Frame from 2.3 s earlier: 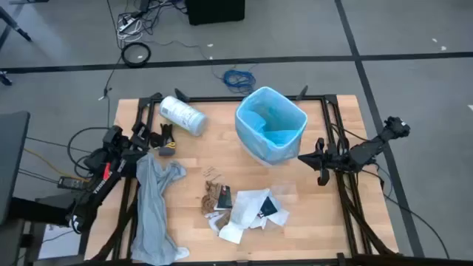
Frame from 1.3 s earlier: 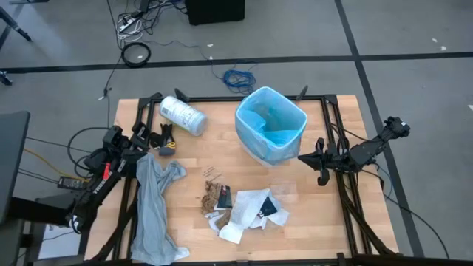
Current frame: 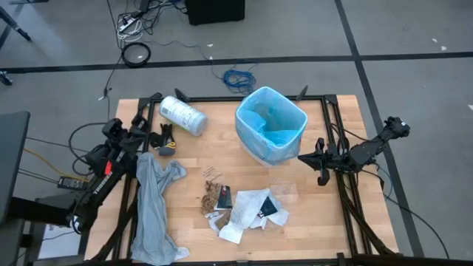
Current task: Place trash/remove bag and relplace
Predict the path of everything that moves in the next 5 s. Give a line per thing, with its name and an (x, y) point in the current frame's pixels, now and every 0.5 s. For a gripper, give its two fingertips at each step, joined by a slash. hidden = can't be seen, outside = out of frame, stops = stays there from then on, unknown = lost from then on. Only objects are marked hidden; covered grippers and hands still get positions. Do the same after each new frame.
robot's left gripper: (147, 134)/(144, 138) (151, 123)/(149, 127) (162, 113)/(161, 116) (162, 114)/(162, 117) (179, 128)/(179, 129) (184, 131)/(184, 133) (188, 130)/(187, 133) (203, 131)/(201, 134) (199, 149)/(197, 153) (208, 176)/(208, 180) (220, 192)/(221, 195)
robot's right gripper: (298, 157)/(298, 157) (298, 157)/(298, 157) (298, 157)/(298, 157) (298, 157)/(298, 157) (298, 157)/(298, 157) (300, 154)/(300, 154) (315, 138)/(315, 138) (340, 154)/(340, 154) (294, 196)/(294, 196) (281, 202)/(283, 195) (290, 190)/(296, 181)

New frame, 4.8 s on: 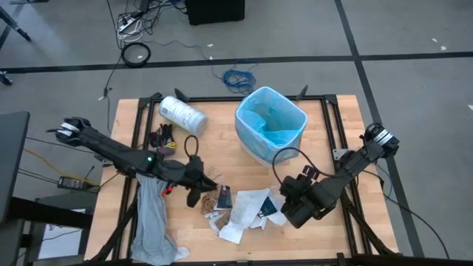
clear plastic wrapper: (283, 193) (283, 193) (282, 194) (277, 187) (272, 179) (275, 134) (277, 115) (273, 124) (274, 128) (275, 132) (275, 133)
robot's left gripper: (217, 187)/(218, 190) (224, 194)/(224, 197) (225, 190)/(225, 193) (221, 183)/(221, 184) (193, 156)/(193, 156) (195, 159)/(195, 160) (194, 160)/(195, 160) (194, 161)/(195, 161) (191, 165)/(191, 166) (181, 158)/(181, 158) (181, 156)/(181, 156)
robot's right gripper: (289, 192)/(294, 182) (288, 194)/(295, 187) (286, 191)/(293, 186) (289, 191)/(289, 191) (281, 180)/(281, 180) (285, 129)/(285, 129) (287, 114)/(289, 112) (272, 114)/(280, 105) (260, 171)/(263, 160) (283, 171)/(287, 164) (259, 183)/(262, 176)

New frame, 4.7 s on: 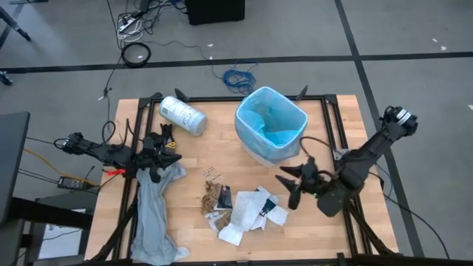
large white paper sheet: (247, 208) (247, 208) (247, 208) (248, 208) (248, 208) (236, 185) (260, 106) (274, 120) (276, 139) stops
robot's right gripper: (275, 176)/(279, 168) (254, 191)/(257, 183) (258, 200)/(260, 190) (258, 201)/(261, 191) (261, 197)/(261, 196) (243, 179)/(243, 179) (284, 109)/(284, 109) (284, 125)/(286, 122) (275, 186)/(276, 170) (266, 177)/(271, 164) (295, 154)/(300, 142)

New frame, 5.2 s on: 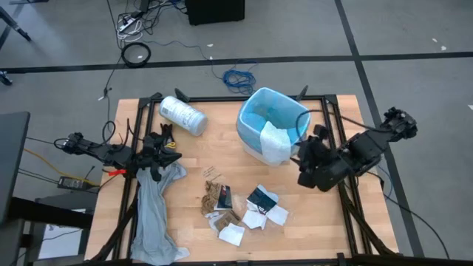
large white paper sheet: (276, 143) (276, 143) (277, 133) (279, 124) (280, 120) (280, 123) (280, 127) stops
robot's right gripper: (291, 157)/(295, 145) (288, 149)/(290, 141) (287, 146)/(287, 146) (290, 112)/(290, 112) (286, 98)/(286, 98) (281, 115)/(285, 103) (283, 113)/(286, 104) (300, 177)/(301, 175) (297, 195)/(297, 194) (282, 222)/(286, 211) (281, 220)/(285, 213)

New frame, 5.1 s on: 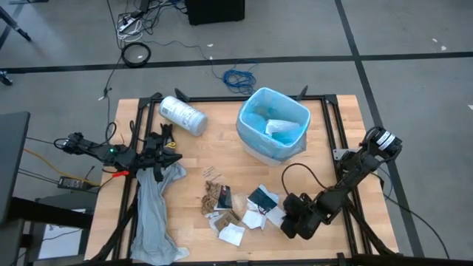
bin with blue liner: (273, 126) (273, 126) (273, 126) (273, 126) (273, 126) (273, 126) (273, 126) (272, 135) (273, 137) (276, 130) (275, 129)
large white paper sheet: (282, 128) (282, 128) (282, 128) (282, 128) (282, 128) (282, 128) (282, 128) (282, 140) (280, 143) (276, 134) (275, 133)
small white paper scrap: (276, 216) (266, 213) (265, 164) (288, 111) (276, 126) (276, 129) (276, 129) (277, 141) (278, 144) (276, 136) (277, 135)
robot's left gripper: (182, 156)/(182, 157) (182, 154)/(182, 154) (181, 152)/(182, 152) (181, 152)/(182, 152) (178, 145)/(178, 145) (125, 110)/(124, 110) (117, 100)/(117, 100) (131, 102)/(131, 102) (124, 99)/(124, 99) (132, 102)/(132, 103) (157, 115)/(157, 116)
robot's right gripper: (282, 219)/(284, 215) (271, 217)/(271, 217) (272, 164)/(272, 164) (293, 109)/(293, 109) (282, 128)/(284, 124) (276, 113)/(283, 103) (271, 118)/(275, 111) (283, 164)/(286, 158) (274, 140)/(276, 134) (268, 141)/(272, 129) (281, 130)/(286, 116)

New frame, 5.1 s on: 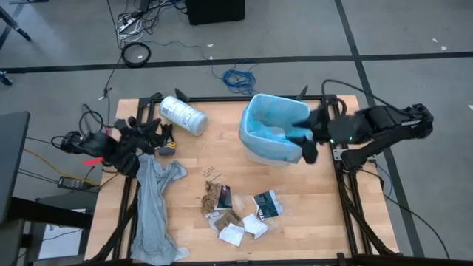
dark teal and white wrapper: (268, 205) (268, 205) (268, 205) (267, 205) (266, 206) (265, 207) (265, 170) (280, 183) (283, 189) stops
robot's left gripper: (163, 120)/(163, 121) (173, 130)/(173, 130) (179, 135)/(179, 135) (179, 136)/(180, 136) (179, 136)/(180, 136) (177, 131)/(177, 131) (176, 128)/(176, 129) (161, 113)/(161, 113) (127, 97)/(127, 97) (162, 112)/(162, 112) (192, 134)/(192, 134)
robot's right gripper: (288, 139)/(292, 127) (305, 183)/(307, 178) (284, 198)/(287, 194) (277, 214)/(282, 210) (279, 216)/(280, 216) (278, 214)/(278, 214) (282, 172)/(282, 172) (307, 109)/(307, 109) (302, 160)/(303, 159) (293, 200)/(297, 193) (292, 204)/(299, 193)

